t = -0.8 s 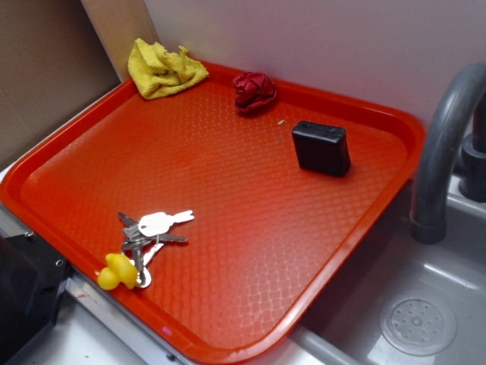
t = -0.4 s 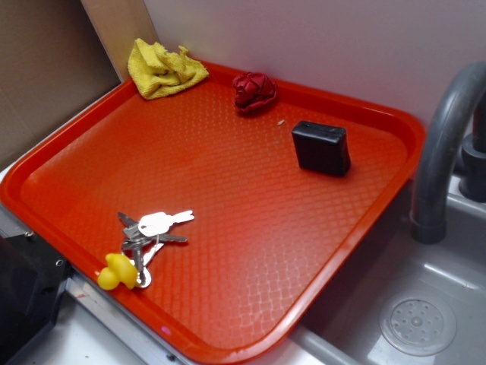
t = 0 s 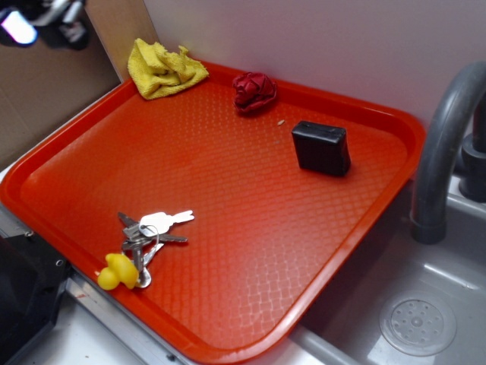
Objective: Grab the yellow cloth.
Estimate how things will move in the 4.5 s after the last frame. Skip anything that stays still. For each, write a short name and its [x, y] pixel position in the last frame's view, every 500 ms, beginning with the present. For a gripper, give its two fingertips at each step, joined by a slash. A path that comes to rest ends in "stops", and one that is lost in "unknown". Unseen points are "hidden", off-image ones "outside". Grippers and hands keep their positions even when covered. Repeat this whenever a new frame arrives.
yellow cloth: [163, 71] [163, 71] [163, 71] [163, 71] [163, 71] [163, 71] [164, 72] [164, 73] [153, 78] [133, 44]
robot's right gripper: [30, 30]/[75, 30] [82, 46]/[127, 39] [82, 46]/[127, 39] [120, 71]/[164, 70] [126, 70]/[169, 71] [123, 59]/[166, 60] [141, 67]/[182, 70] [144, 68]/[184, 73] [150, 71]/[173, 73] [129, 35]/[144, 36]

